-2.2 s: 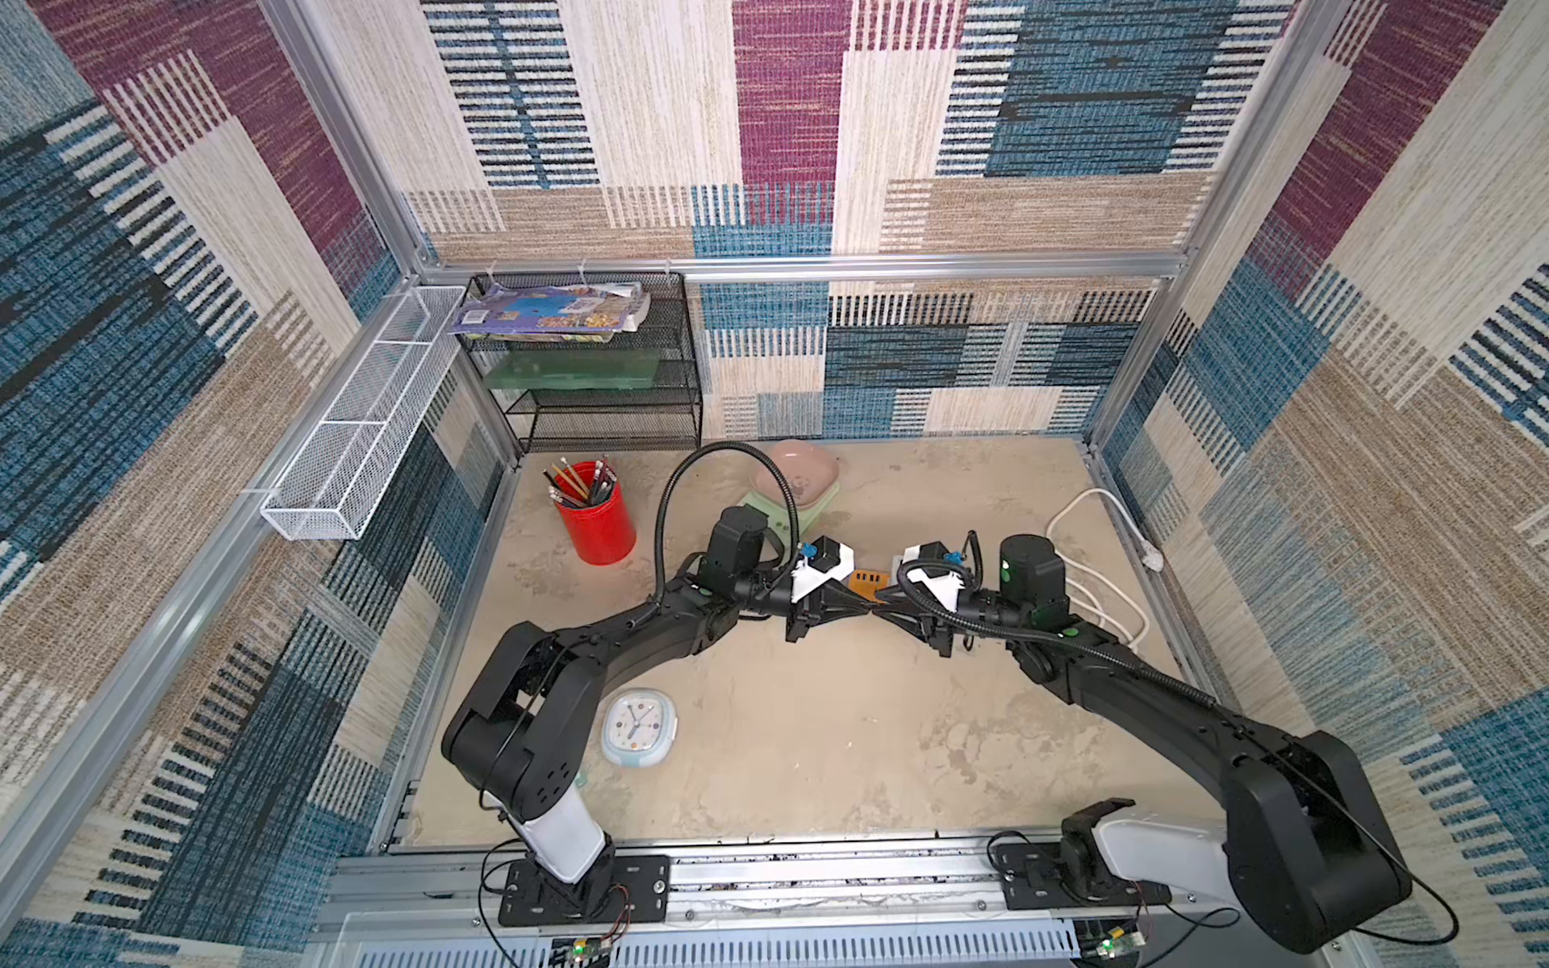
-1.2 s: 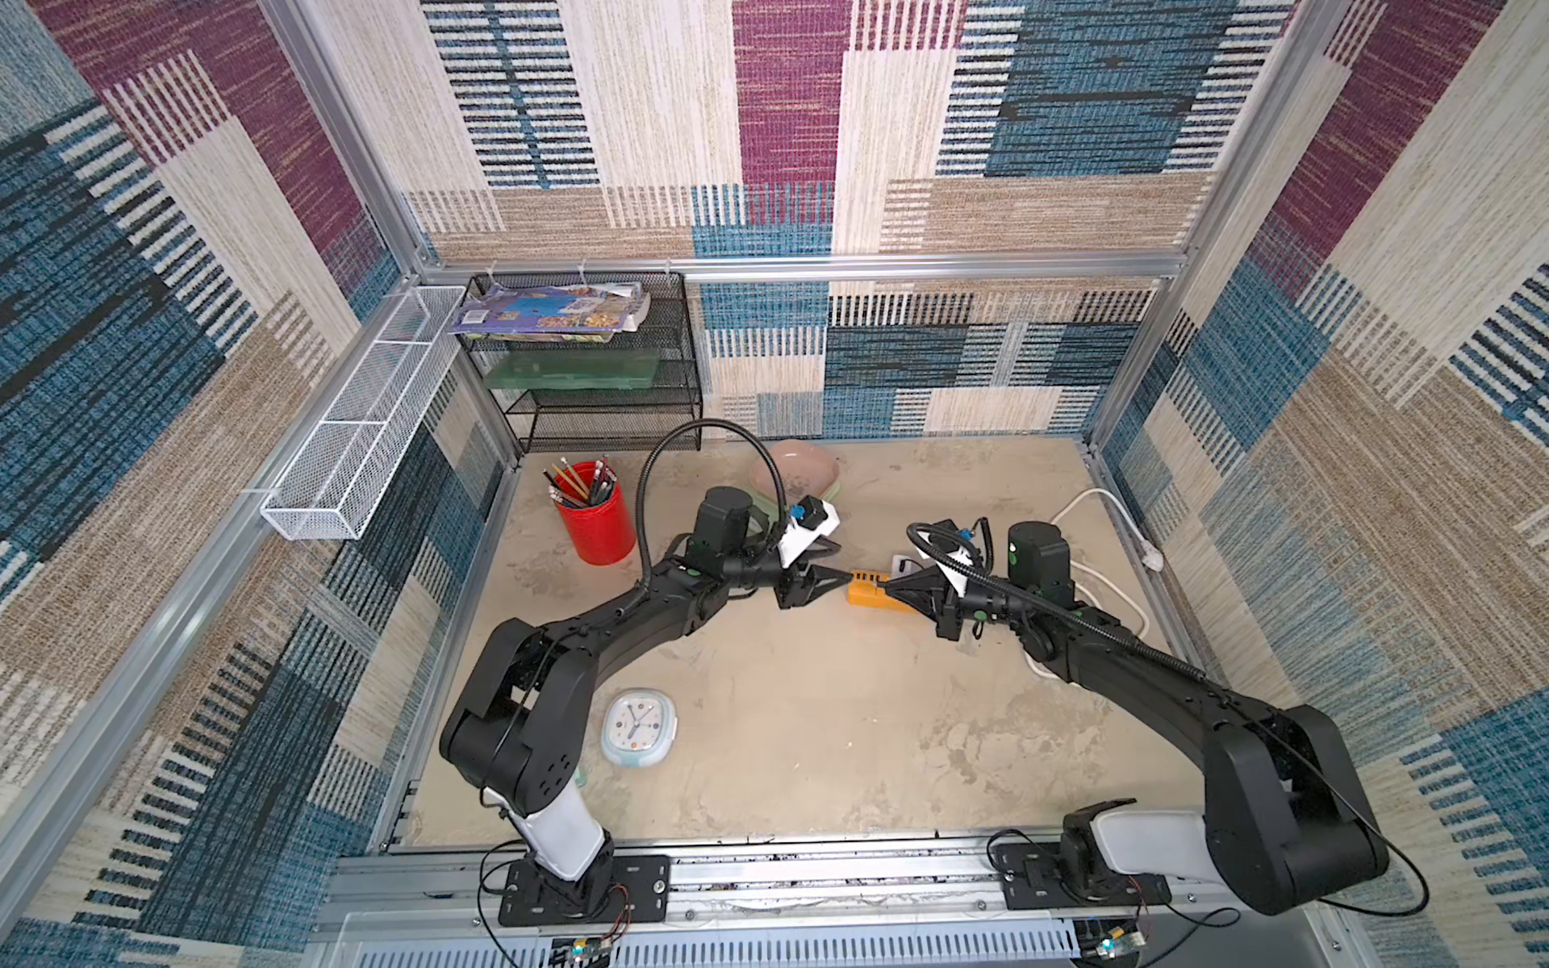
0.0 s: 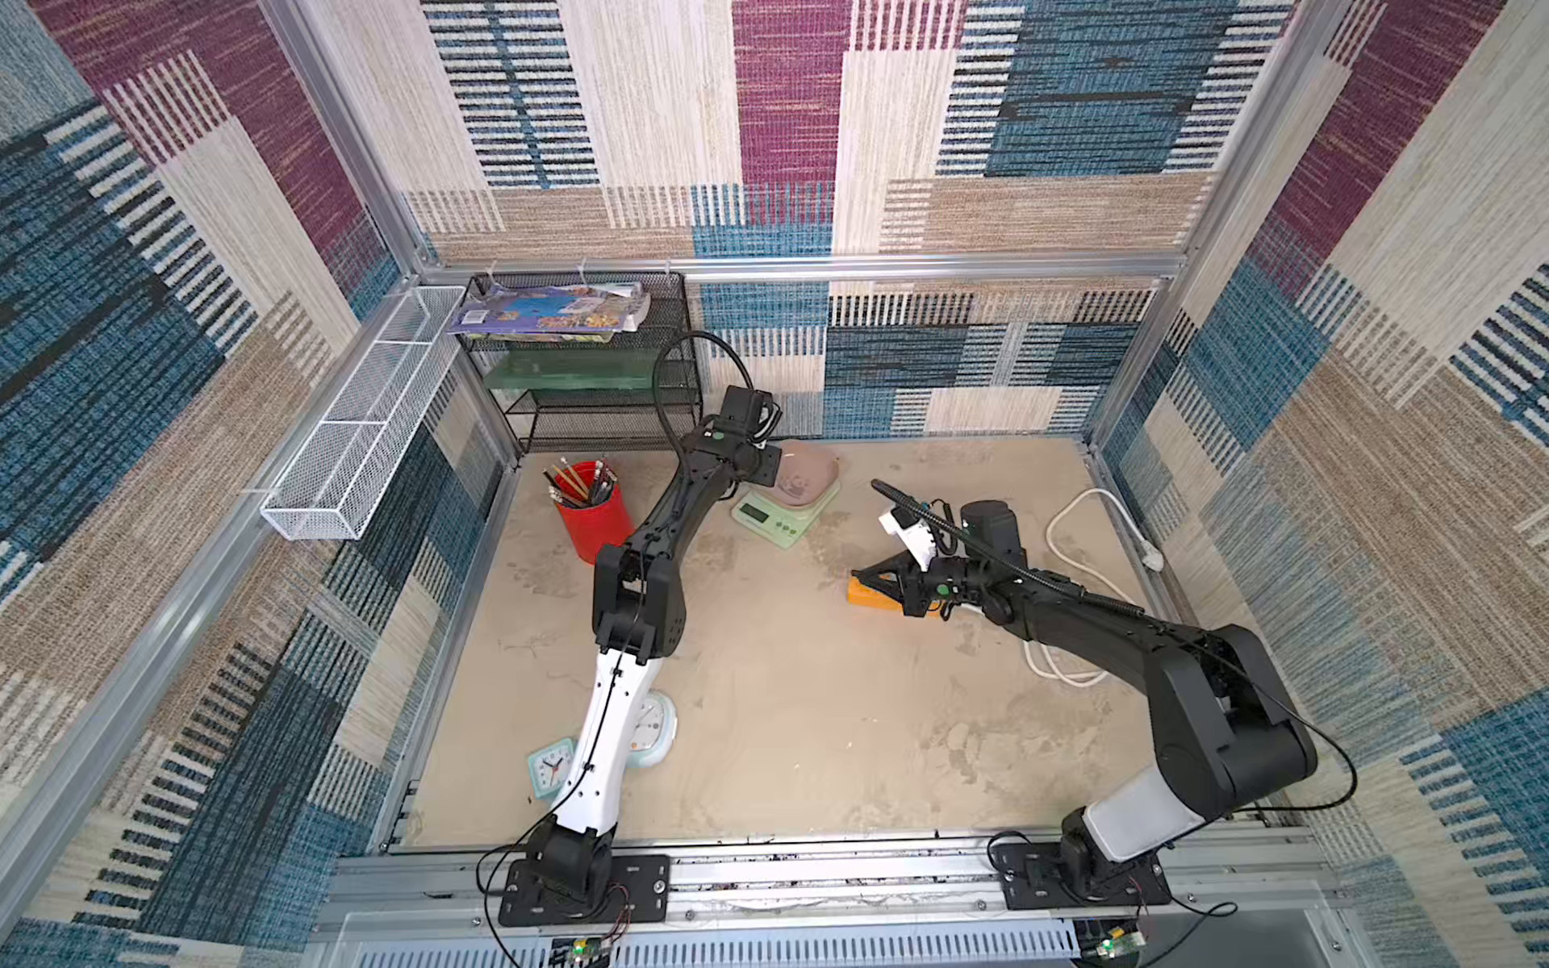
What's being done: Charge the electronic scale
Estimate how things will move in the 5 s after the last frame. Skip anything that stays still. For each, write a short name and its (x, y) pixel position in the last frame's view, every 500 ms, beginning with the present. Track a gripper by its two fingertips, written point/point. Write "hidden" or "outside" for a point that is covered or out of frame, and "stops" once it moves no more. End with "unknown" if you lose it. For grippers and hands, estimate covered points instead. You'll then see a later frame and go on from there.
green electronic scale with pink tray: (789, 491) (789, 491) (788, 496) (778, 526) (768, 558) (773, 570) (783, 560) (794, 537) stops
robot's left gripper: (745, 460)/(774, 467) (751, 460)/(772, 466) (766, 464)/(767, 464) (737, 513)/(739, 514) (718, 561)/(730, 561) (736, 559)/(738, 558) (741, 553)/(743, 552) (753, 536)/(754, 535) (755, 535)/(757, 534) stops

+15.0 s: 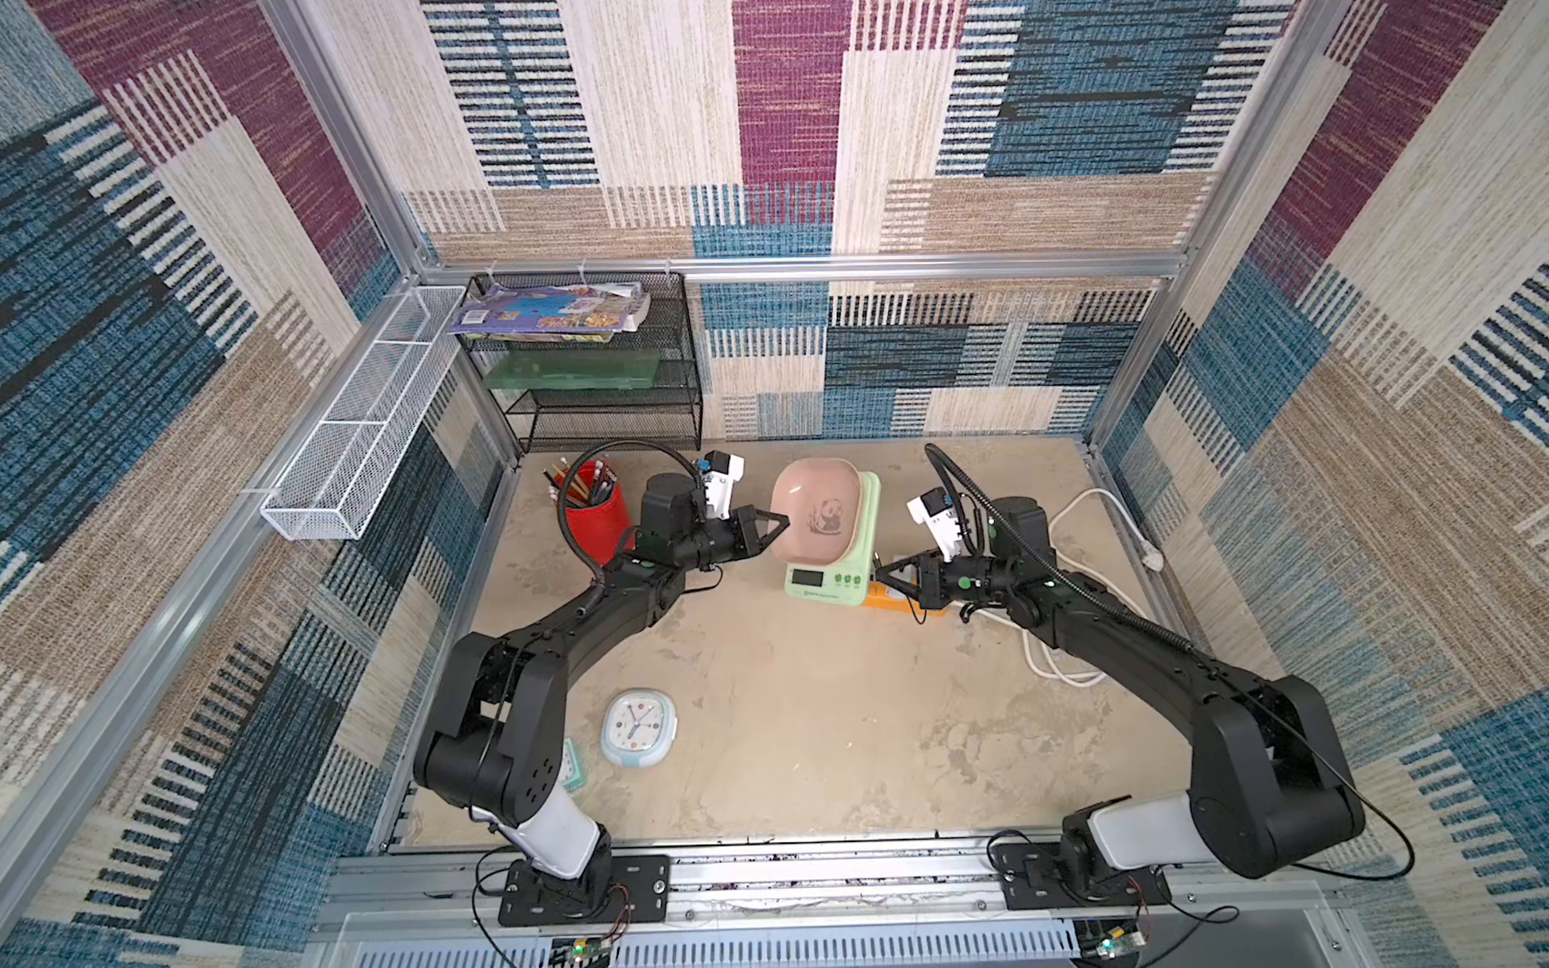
green electronic scale with pink tray: (825, 530) (795, 563) (773, 591) (768, 606) stops
robot's left gripper: (784, 520)/(786, 520) (753, 540)/(755, 540) (733, 584)/(736, 583) (727, 595)/(729, 595) (731, 584)/(754, 581) (816, 578)/(831, 590) (839, 596)/(847, 605) (846, 601)/(847, 602) (857, 582)/(858, 582) stops
robot's right gripper: (878, 574)/(879, 573) (865, 583)/(866, 583) (861, 590)/(861, 589) (853, 604)/(853, 604) (846, 603)/(846, 602) (847, 613)/(847, 612) (849, 613)/(849, 612) (858, 609)/(858, 601) (871, 597)/(872, 583) (871, 587)/(871, 576) (875, 584)/(875, 581)

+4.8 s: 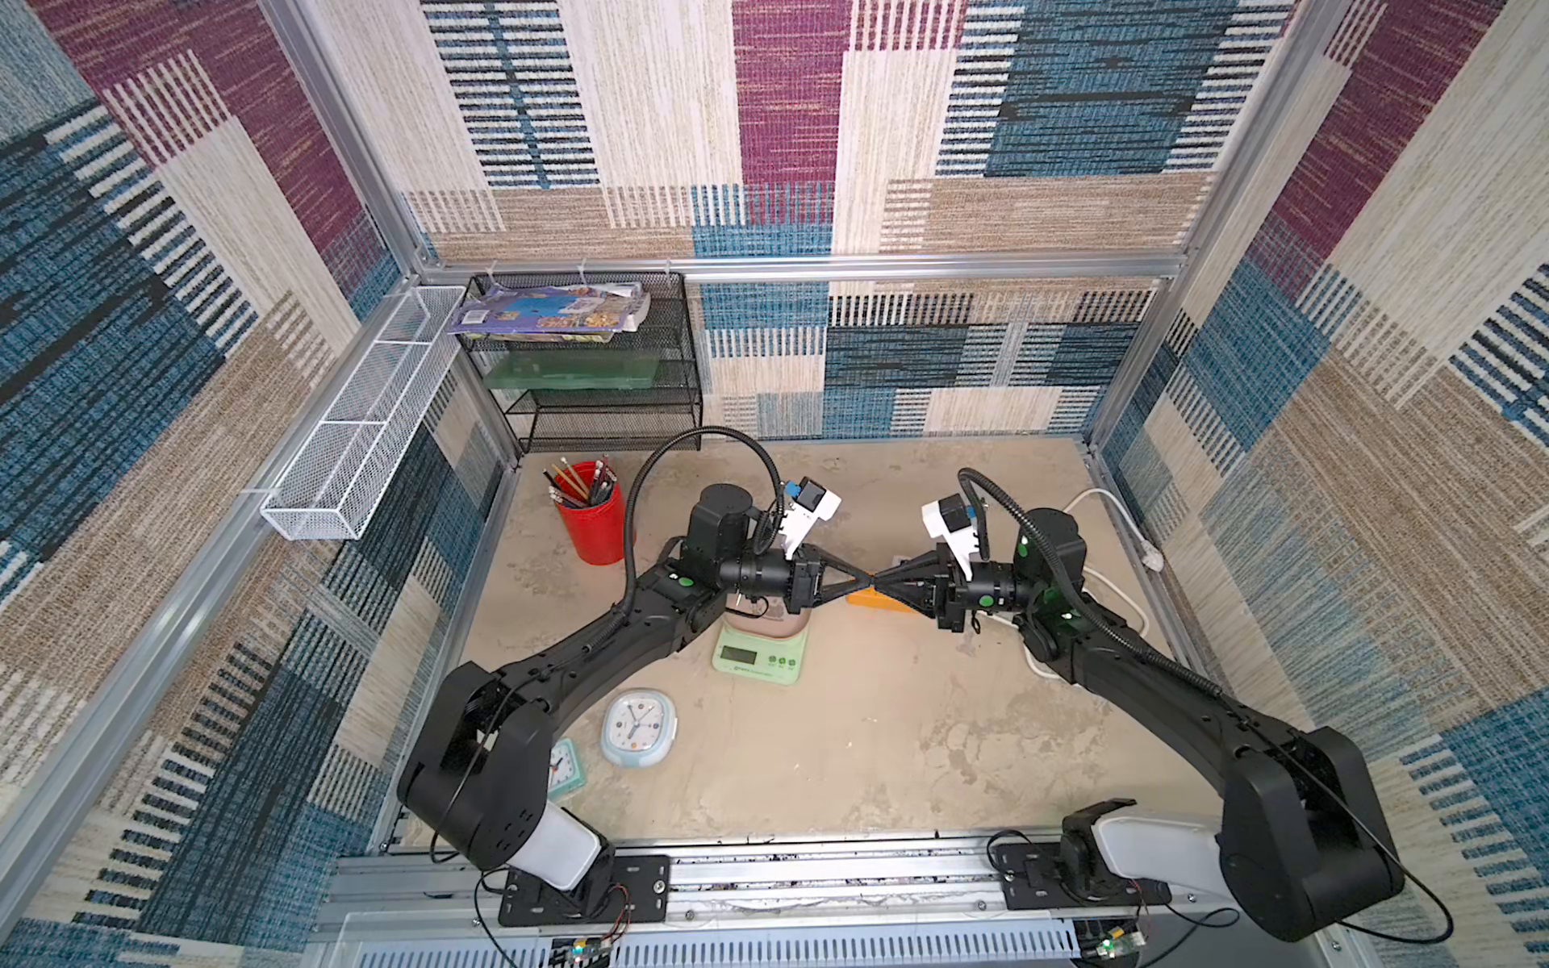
green electronic scale with pink tray: (765, 615) (765, 615) (765, 615) (765, 615) (765, 615) (778, 594) (789, 569) stops
robot's left gripper: (867, 579)/(868, 580) (870, 582)/(871, 582) (840, 565)/(855, 575) (712, 580)/(743, 579) (726, 601)/(734, 601) (735, 586)/(737, 585) (747, 549)/(749, 549) stops
robot's right gripper: (875, 584)/(875, 580) (872, 586)/(872, 582) (878, 576)/(878, 575) (871, 588)/(871, 588) (869, 596)/(869, 595) (874, 596)/(874, 595) (867, 602)/(868, 601) stops

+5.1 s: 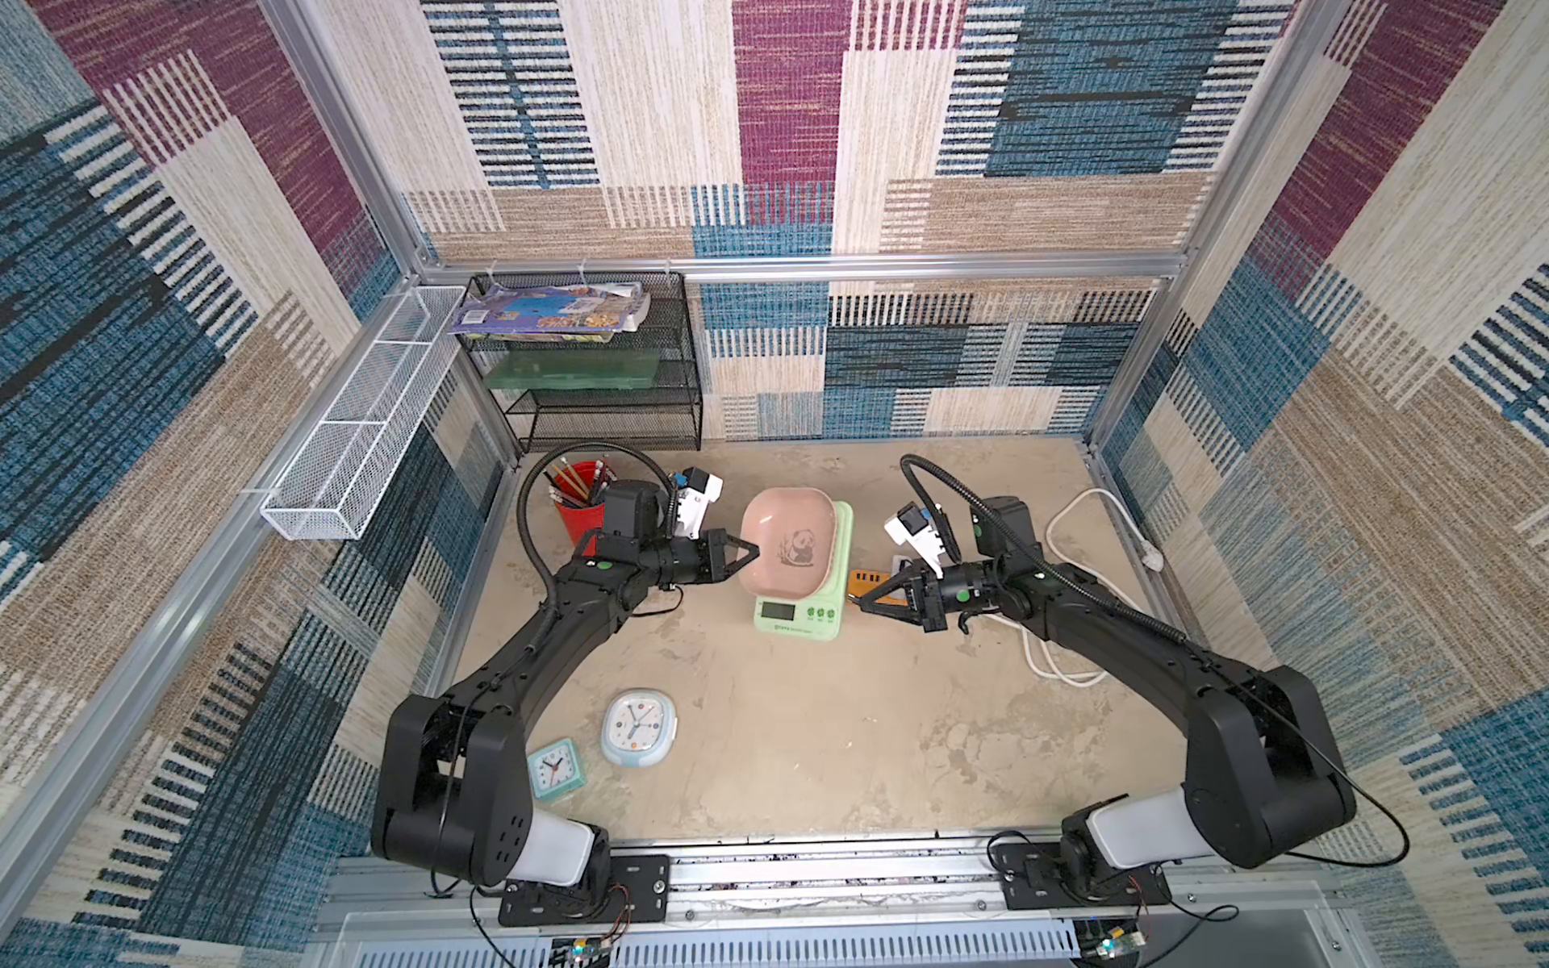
green electronic scale with pink tray: (796, 561) (796, 564) (796, 564) (797, 564) (800, 565) (804, 575) (805, 601) stops
robot's left gripper: (756, 551)/(757, 551) (755, 552)/(757, 552) (756, 552)/(757, 552) (755, 550)/(756, 550) (759, 546)/(760, 546) (765, 557)/(766, 557) (766, 592)/(768, 592) (758, 600)/(762, 599) (658, 577)/(709, 577) (576, 594)/(633, 591) (574, 588)/(635, 583)
robot's right gripper: (862, 603)/(862, 602) (856, 604)/(856, 603) (855, 607)/(856, 606) (855, 610)/(856, 610) (853, 614)/(853, 613) (849, 616)/(852, 611) (863, 595)/(874, 585) (953, 546)/(990, 547) (1017, 556)/(1075, 571) (1028, 554)/(1084, 568) (1006, 558)/(1064, 564)

